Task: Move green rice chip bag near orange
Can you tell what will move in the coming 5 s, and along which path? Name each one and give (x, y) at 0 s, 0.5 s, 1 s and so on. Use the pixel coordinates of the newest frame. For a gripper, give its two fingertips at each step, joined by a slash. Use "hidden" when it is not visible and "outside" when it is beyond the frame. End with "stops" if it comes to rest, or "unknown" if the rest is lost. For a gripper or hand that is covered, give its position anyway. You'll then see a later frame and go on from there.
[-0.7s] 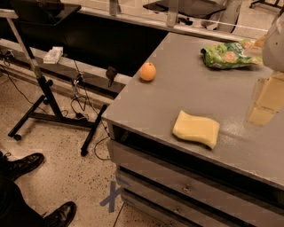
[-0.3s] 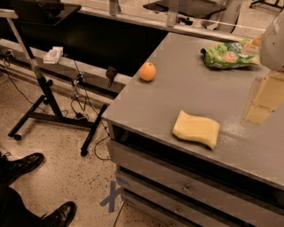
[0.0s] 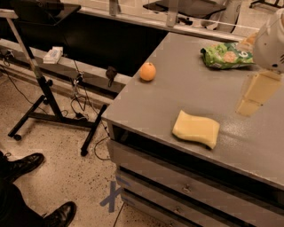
green rice chip bag: (233, 55) (233, 55) (233, 55) (233, 55) (233, 55) (232, 55) (232, 55) (227, 55) (212, 54) (195, 60) (189, 63)
robot gripper: (241, 114)/(238, 47) (224, 94)/(232, 35) (213, 80)/(229, 30) (208, 71)/(228, 29) (209, 68)/(230, 32) (209, 66)/(226, 38) (210, 65)/(221, 45) (207, 63)/(215, 48) (197, 60)/(205, 46) (183, 68)/(188, 52) (177, 74)/(180, 56)

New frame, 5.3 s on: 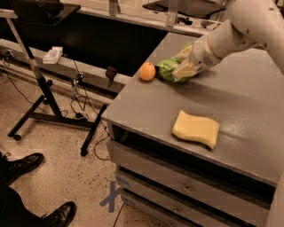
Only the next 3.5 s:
robot gripper: (174, 77)/(177, 58) (174, 77)/(177, 58) (174, 79)/(176, 58) (174, 88)/(175, 58) (173, 93)/(177, 55) (175, 92)/(182, 50) (190, 84)/(200, 41) (203, 77)/(214, 34)

